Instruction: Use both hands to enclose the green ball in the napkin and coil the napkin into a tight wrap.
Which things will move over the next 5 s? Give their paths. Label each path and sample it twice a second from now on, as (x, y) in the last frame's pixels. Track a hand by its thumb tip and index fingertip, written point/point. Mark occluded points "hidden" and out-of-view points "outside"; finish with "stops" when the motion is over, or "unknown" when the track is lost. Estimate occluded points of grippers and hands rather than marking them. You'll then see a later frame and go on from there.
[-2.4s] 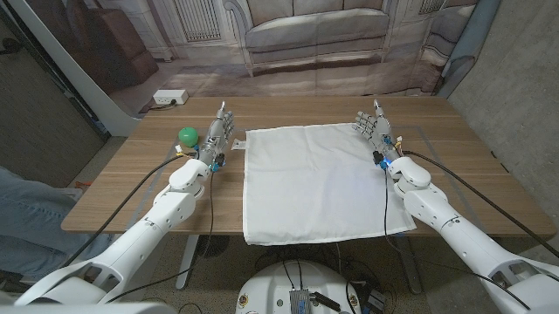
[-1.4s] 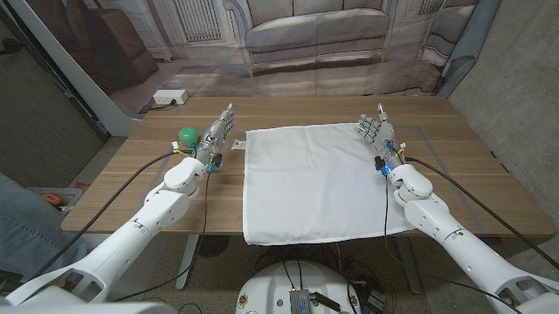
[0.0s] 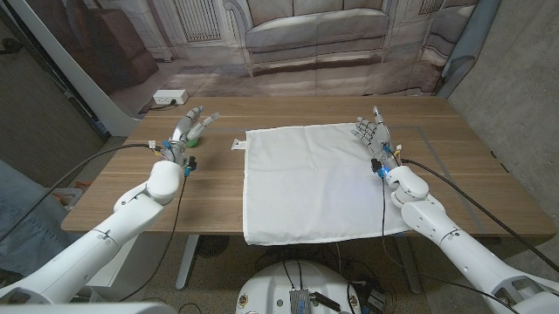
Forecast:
left robot hand: (218, 114)/(202, 107) (214, 118)/(190, 105) (210, 122)/(186, 103) (211, 127)/(191, 107) (206, 133)/(189, 111) (198, 133)/(186, 113) (191, 133)/(185, 114) (188, 134)/(186, 116) (188, 137)/(188, 119) (187, 140)/(189, 121) (186, 143)/(190, 124)
right robot hand: (375, 106)/(358, 118) (372, 107)/(355, 120) (369, 108)/(354, 120) (368, 110)/(352, 122) (366, 111)/(351, 124) (364, 113)/(350, 126) (362, 113)/(348, 126) (361, 113)/(347, 127) stops

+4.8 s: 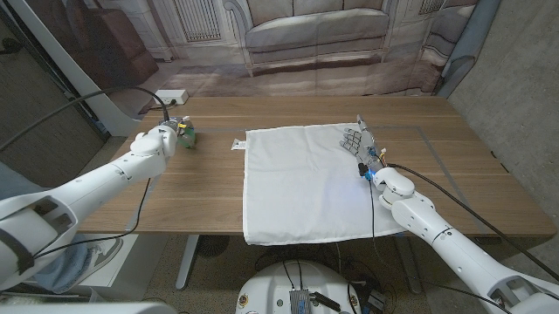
green ball: (186, 137) (186, 138) (194, 133) (208, 128) (231, 128) (255, 133) (274, 140) (291, 152) (303, 164) (309, 170) (308, 175)
left robot hand: (186, 142)/(190, 123) (186, 144)/(191, 124) (196, 142)/(200, 122) (212, 139)/(217, 119) (236, 139)/(243, 119) (258, 144)/(268, 124) (277, 152)/(290, 132) (294, 165)/(308, 144) (307, 178)/(322, 158) (312, 185)/(328, 165) (311, 191)/(328, 171)
right robot hand: (358, 115)/(345, 129) (357, 115)/(345, 129) (359, 116)/(347, 129) (363, 115)/(349, 128) (369, 113)/(354, 125) (376, 111)/(359, 122) (383, 111)/(364, 120) (395, 111)/(374, 120) (410, 109)/(386, 119) (418, 109)/(393, 119) (419, 112)/(395, 121)

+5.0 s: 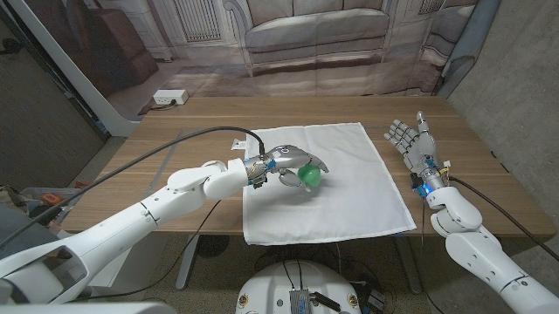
green ball: (308, 175) (301, 180) (303, 183) (302, 185) (301, 188) (300, 194) (299, 201) (299, 207) stops
left robot hand: (311, 191)/(328, 171) (303, 194)/(321, 176) (305, 198)/(322, 180) (310, 200)/(327, 178) (314, 202)/(331, 177) (315, 187)/(328, 163) (316, 172)/(325, 149) (315, 158)/(321, 136) (309, 145)/(309, 124) (295, 126)/(290, 105) (285, 106)/(277, 89)
right robot hand: (419, 112)/(395, 121) (418, 113)/(395, 122) (418, 117)/(394, 126) (421, 119)/(397, 127) (425, 121)/(399, 129) (426, 125)/(401, 132) (428, 129)/(404, 135) (428, 134)/(405, 139) (424, 147)/(406, 146) (416, 174)/(412, 157) (390, 190)/(403, 173)

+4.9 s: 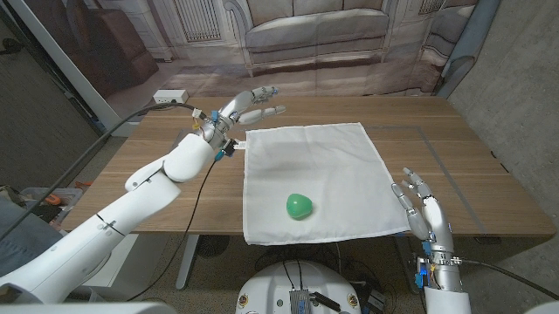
left robot hand: (286, 108)/(278, 91) (281, 98)/(274, 83) (280, 98)/(274, 83) (277, 105)/(269, 90) (274, 108)/(266, 96) (273, 110)/(266, 99) (273, 112)/(267, 102) (273, 113)/(267, 104) (271, 114)/(266, 106) (270, 115)/(265, 108) (270, 119)/(265, 110)
right robot hand: (393, 185)/(405, 169) (376, 211)/(393, 187) (365, 231)/(382, 198) (360, 241)/(373, 206) (358, 247)/(366, 216) (360, 246)/(365, 220) (363, 244)/(365, 223) (366, 240)/(365, 225) (364, 230)/(364, 222) (363, 219)/(363, 217) (361, 209)/(361, 207)

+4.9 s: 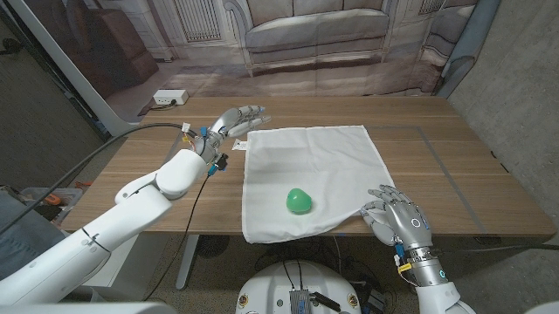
green ball: (299, 201) (299, 201) (299, 201) (299, 199) (300, 193) stops
left robot hand: (271, 118)/(266, 109) (268, 122)/(262, 112) (270, 140)/(263, 120) (270, 160)/(261, 134) (269, 181)/(260, 155) (268, 201)/(259, 174) (271, 214)/(262, 185) (275, 220)/(266, 190) (279, 223)/(270, 193) (282, 224)/(274, 197) (284, 222)/(278, 201)
right robot hand: (362, 211)/(362, 208) (360, 201)/(360, 199) (357, 193)/(358, 191) (358, 187)/(358, 185) (363, 183)/(362, 181) (365, 181)/(364, 178) stops

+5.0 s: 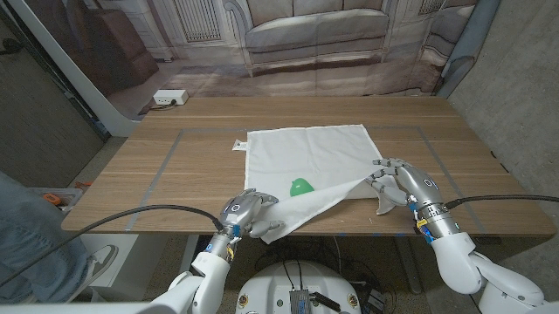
green ball: (302, 190) (303, 189) (304, 188) (308, 183) (313, 178) (319, 174) (322, 171) hidden hidden hidden hidden
white cloth napkin: (314, 174) (314, 172) (314, 169) (317, 166) (318, 162) (318, 158) stops
left robot hand: (284, 222)/(278, 201) (282, 211)/(279, 198) (279, 199)/(279, 194) (288, 182)/(288, 178) (292, 169)/(292, 166) (289, 158)/(290, 156) (285, 147)/(286, 145) (282, 138)/(283, 135) (279, 134)/(280, 131) (277, 134)/(276, 130) (276, 134)/(274, 130)
right robot hand: (367, 181)/(367, 178) (368, 181)/(368, 178) (369, 181)/(369, 178) (364, 174)/(365, 171) (359, 162)/(360, 160) (354, 150)/(355, 148) (350, 145)/(352, 142) (349, 142)/(351, 140) (347, 142)/(351, 138) (345, 145)/(349, 140) (344, 146)/(348, 141)

